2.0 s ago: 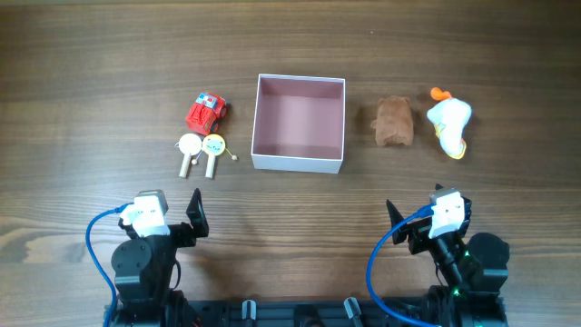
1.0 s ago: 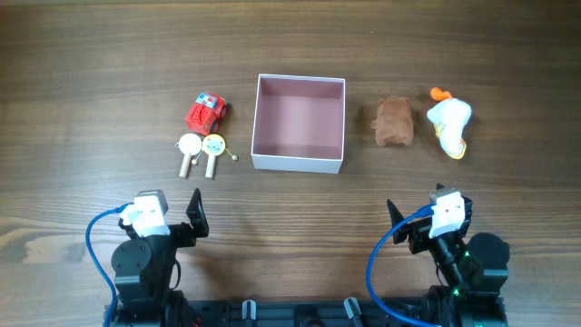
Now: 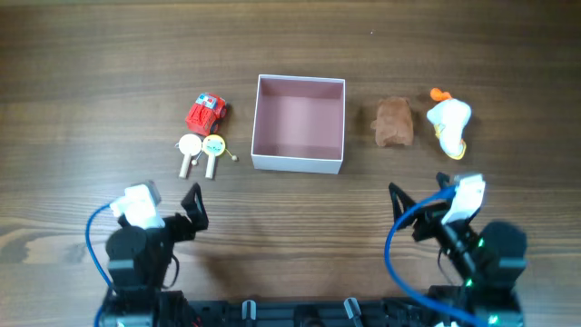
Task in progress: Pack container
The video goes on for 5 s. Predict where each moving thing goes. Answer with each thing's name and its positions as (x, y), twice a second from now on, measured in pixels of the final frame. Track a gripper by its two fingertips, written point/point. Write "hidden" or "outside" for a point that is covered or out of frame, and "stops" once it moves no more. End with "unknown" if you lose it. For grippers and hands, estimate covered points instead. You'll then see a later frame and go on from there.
brown plush toy: (393, 121) (393, 121) (393, 121) (393, 121) (391, 121) (350, 64) (290, 109) (277, 113) stops
white plush duck: (450, 123) (450, 123) (450, 123) (450, 123) (450, 123) hidden (450, 123) (450, 123) (450, 123) (450, 123) (425, 94)
robot's left gripper: (154, 194)/(196, 185) (143, 141)/(189, 126) (148, 122)/(192, 108) stops
robot's right gripper: (393, 184)/(436, 174) (407, 119)/(452, 119) (402, 80)/(444, 88) (374, 116)/(414, 123) (388, 121)/(396, 123) (338, 68)/(349, 70) (284, 109)/(296, 110) (263, 102)/(298, 101) (421, 46)/(472, 64) (425, 108)/(464, 124) (435, 126)/(441, 128)

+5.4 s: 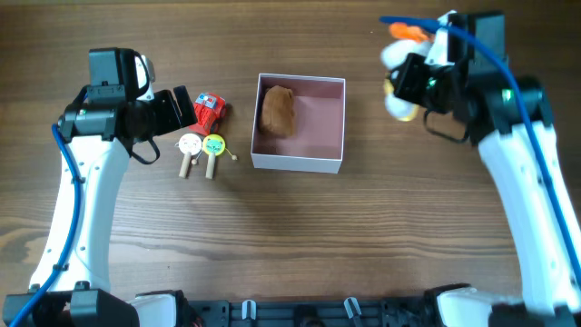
white plush duck: (404, 71) (328, 100) (311, 112) (310, 117) stops
robot's left gripper: (148, 122)/(192, 108) (148, 122)/(192, 108) (148, 122)/(192, 108) (148, 122)/(192, 108) (157, 102)/(201, 93) (184, 109)/(222, 113) (189, 116)/(216, 120) (188, 105)/(213, 109) (211, 68)/(250, 82) (181, 104)/(219, 105) (195, 109)/(217, 109)
robot's right gripper: (389, 76)/(395, 78) (309, 106)/(316, 107) (299, 109)/(325, 111) (363, 53)/(415, 58) (462, 93)/(502, 124) (447, 108)/(483, 137) (447, 109)/(483, 138) (446, 112)/(483, 141) stops

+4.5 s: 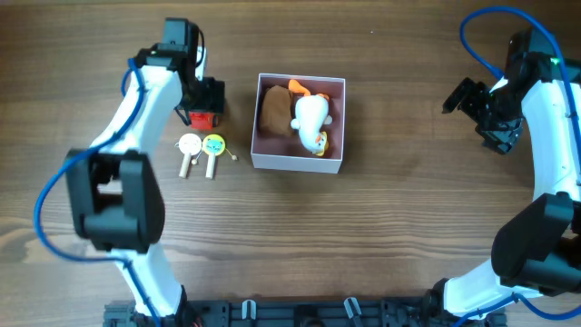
red toy truck: (204, 110) (207, 109) (206, 109) (253, 85) (290, 115) (301, 138) (283, 142) stops
robot's left gripper: (181, 104)/(219, 105) (195, 109)/(217, 109) (194, 108)/(213, 109) (240, 85)/(263, 91) (298, 120)/(310, 138) (301, 107)/(316, 147) (239, 93)/(281, 126) (164, 165)/(199, 157) (182, 166)/(188, 164) (183, 162)/(185, 162) (195, 123)/(196, 123)

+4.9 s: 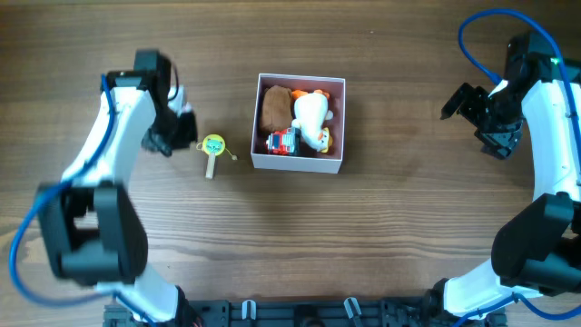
yellow rattle drum: (213, 153) (213, 153) (213, 153) (213, 153) (213, 153) (214, 154) (217, 155) (231, 107) (270, 99) (326, 117) (328, 128)
robot's left gripper: (185, 148)/(187, 147) (278, 106)/(279, 107) (309, 133)/(323, 140) (279, 109)/(323, 128) (205, 134)/(241, 136) (211, 168)/(232, 167) (215, 170)/(223, 170) (214, 156)/(216, 155) (304, 105)/(306, 105) (304, 116)/(336, 124) (177, 65)/(231, 57)
robot's right gripper: (444, 118)/(481, 148) (444, 119)/(481, 148) (444, 120)/(481, 150) (444, 121)/(481, 151) (444, 121)/(481, 151) (444, 122)/(481, 151) (444, 122)/(482, 152) (444, 123)/(482, 152) (444, 123)/(482, 152) (444, 124)/(482, 153) (431, 96)/(468, 119)

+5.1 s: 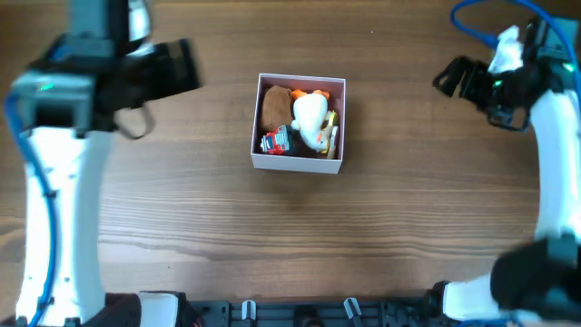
robot's left gripper: (140, 79)/(195, 65) (77, 110)/(128, 81) (77, 110)/(128, 81) (77, 110)/(128, 81) (77, 110)/(128, 81) (77, 110)/(128, 81) (77, 110)/(128, 81) (77, 110)/(128, 81) (77, 110)/(128, 81) (89, 85)/(144, 65) (136, 162)/(182, 152)
robot's right gripper: (436, 80)/(475, 99) (474, 61)/(539, 57) (465, 61)/(525, 59) (466, 53)/(521, 59) (438, 62)/(503, 56) (420, 159)/(472, 157) (413, 180)/(460, 180) stops

